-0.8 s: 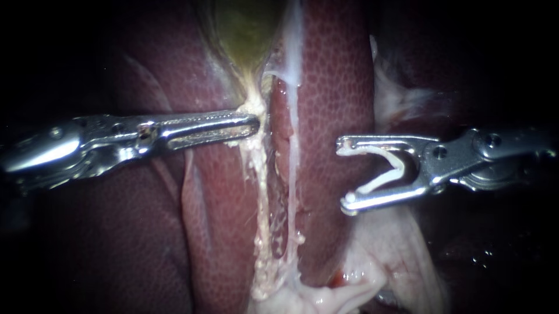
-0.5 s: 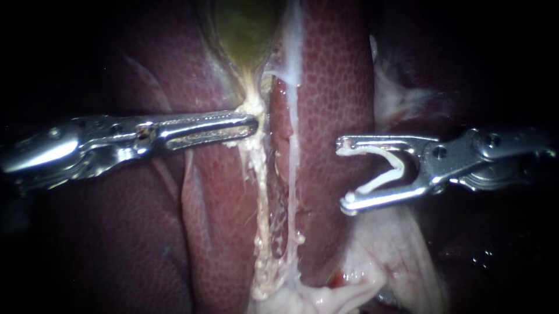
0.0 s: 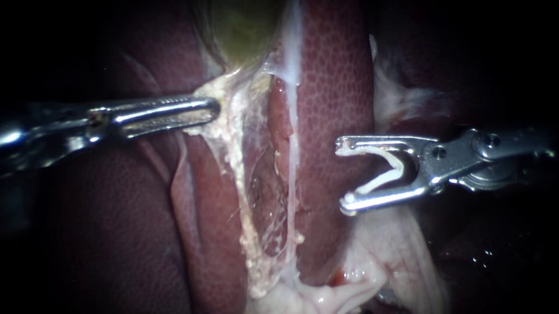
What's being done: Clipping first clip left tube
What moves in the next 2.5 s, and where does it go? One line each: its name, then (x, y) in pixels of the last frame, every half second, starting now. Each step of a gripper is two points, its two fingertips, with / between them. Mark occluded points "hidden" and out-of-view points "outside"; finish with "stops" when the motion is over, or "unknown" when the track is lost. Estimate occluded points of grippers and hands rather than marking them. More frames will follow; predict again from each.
white surgical clip: (375, 171) (347, 180) (305, 194) (261, 212) (249, 223) (238, 232)
cream-colored tissue tube: (240, 181) (234, 179) (229, 179) (228, 179) (226, 179) (224, 179)
left gripper: (219, 106)/(218, 113) (208, 100)/(207, 108) stops
right gripper: (337, 144)/(341, 208) (310, 153)/(314, 215) (272, 168)/(272, 226) (236, 187)/(231, 239) (226, 198)/(220, 250) (210, 209)/(211, 260)

